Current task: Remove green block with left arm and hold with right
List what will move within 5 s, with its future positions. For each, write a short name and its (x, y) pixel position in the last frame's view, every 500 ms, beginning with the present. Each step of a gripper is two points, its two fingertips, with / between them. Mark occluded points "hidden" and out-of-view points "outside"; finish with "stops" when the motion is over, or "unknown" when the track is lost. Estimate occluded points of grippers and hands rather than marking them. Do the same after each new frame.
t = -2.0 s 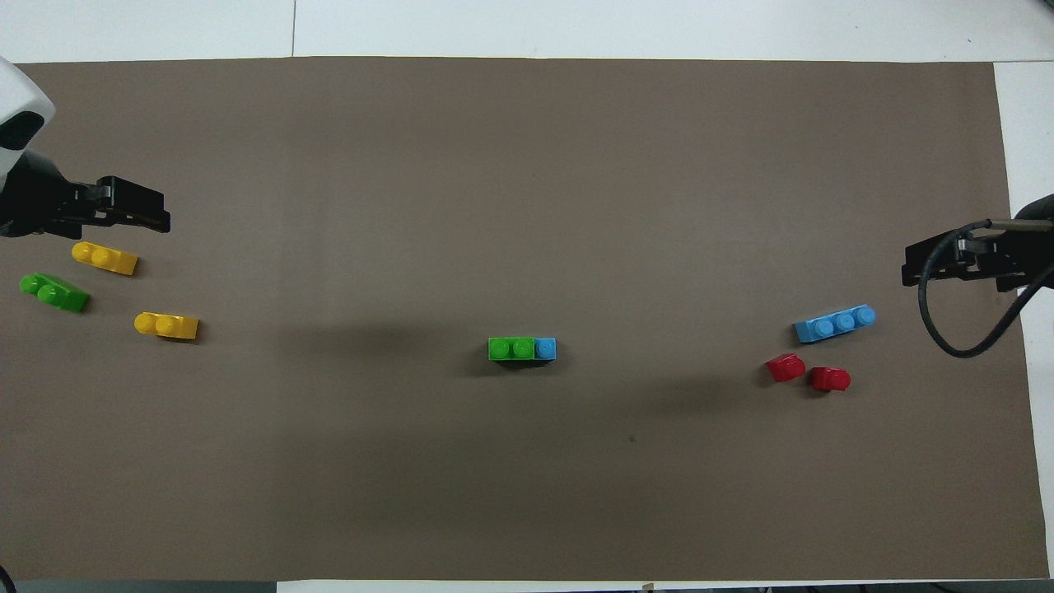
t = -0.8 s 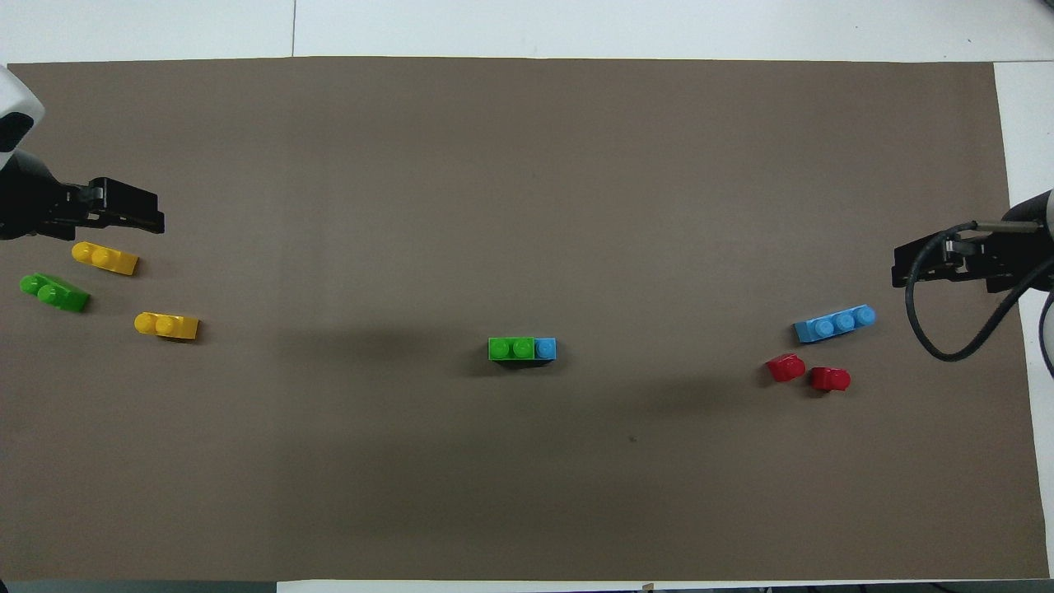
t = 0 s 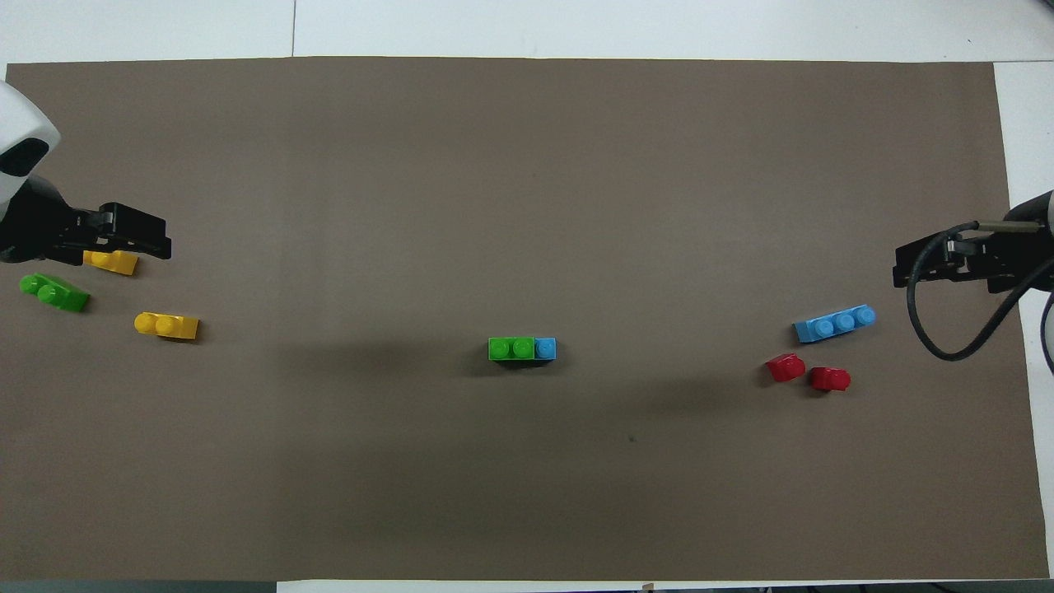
robot's left gripper: (161, 251)/(78, 258) (195, 244)/(116, 277) (273, 267)/(216, 328) (343, 279)/(328, 357) (400, 297)/(406, 370) (450, 298)/(463, 365) (469, 304)/(484, 367) (477, 307)/(491, 368) (484, 314)/(497, 374) stops
robot's right gripper: (991, 282)/(901, 277) (975, 282)/(889, 262) (862, 318)/(818, 247) (739, 326)/(725, 252) (689, 342)/(677, 272) (629, 367)/(619, 301) (607, 375)/(600, 311) (585, 372)/(580, 309) (576, 373)/(572, 313) (562, 379)/(558, 321) (546, 383)/(543, 325)

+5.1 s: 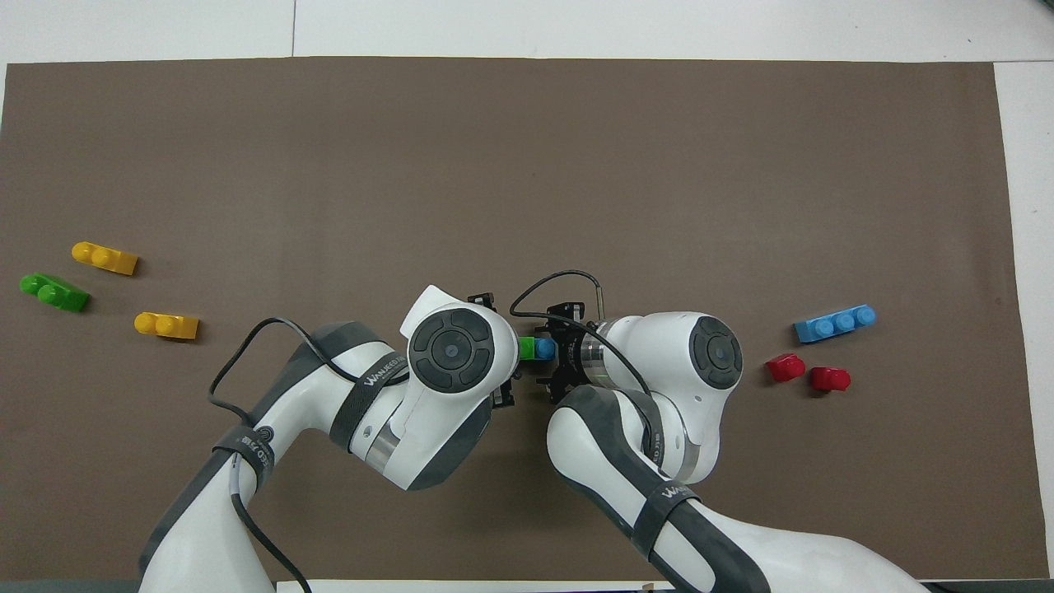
green block: (512, 349) (512, 354) (512, 354) (512, 352) (500, 341) (429, 315) (332, 283) (275, 274) (224, 268) (213, 261) (204, 245)
long blue block: (524, 351) (524, 354) (524, 354) (524, 353) (525, 352) (557, 338) (615, 311) (713, 290) (774, 288) (776, 288) (759, 287)
robot's left gripper: (490, 318)/(502, 377) (490, 319)/(502, 377) (492, 325)/(501, 376) (496, 339)/(500, 361) (492, 337)/(496, 359) (432, 306)/(435, 329) (321, 266)/(320, 289) (250, 255)/(244, 278) (215, 249)/(208, 270) (201, 232)/(194, 253) (190, 226)/(181, 245)
robot's right gripper: (545, 382)/(542, 327) (539, 364)/(538, 342) (539, 364)/(537, 343) (540, 360)/(538, 339) (540, 360)/(538, 339) (540, 361)/(538, 340) (592, 335)/(590, 313) (746, 294)/(740, 272) (792, 298)/(787, 276) (782, 296)/(778, 275) (773, 295)/(768, 274)

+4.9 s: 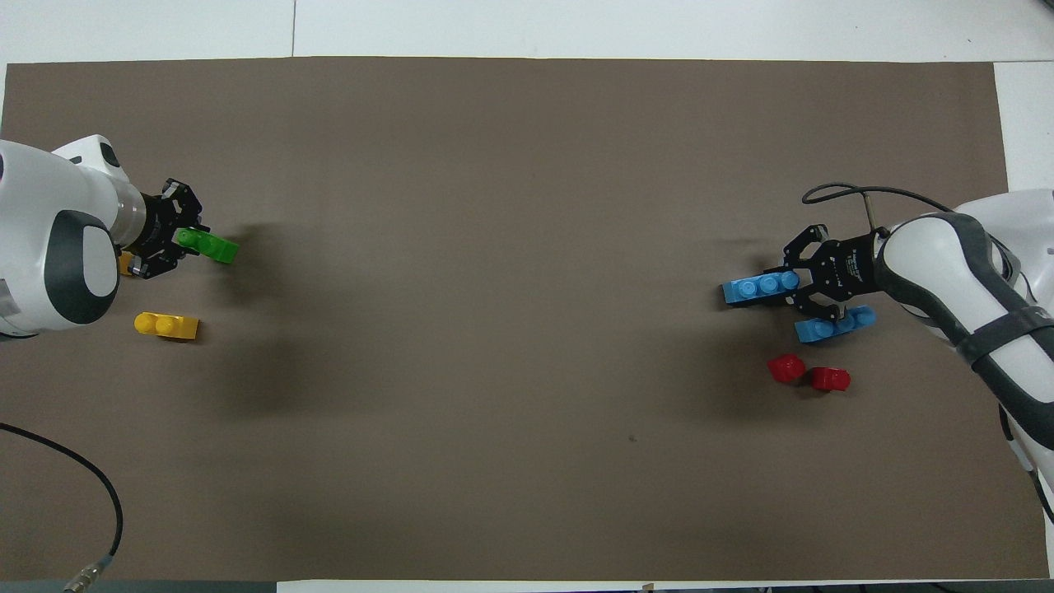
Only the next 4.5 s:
robot's left gripper: (195, 226)/(187, 245) (189, 228)/(181, 247) (191, 225)/(180, 249) (191, 195)/(165, 247) (219, 189)/(172, 234) (200, 195)/(130, 224) (162, 237)/(77, 249) (146, 275)/(57, 285) (140, 275)/(51, 286) (136, 272)/(47, 283)
robot's right gripper: (773, 294)/(768, 274) (761, 294)/(756, 273) (770, 298)/(759, 257) (814, 296)/(795, 246) (907, 279)/(852, 228) (988, 271)/(906, 250) (1012, 279)/(922, 270) (1036, 277)/(940, 270) stops

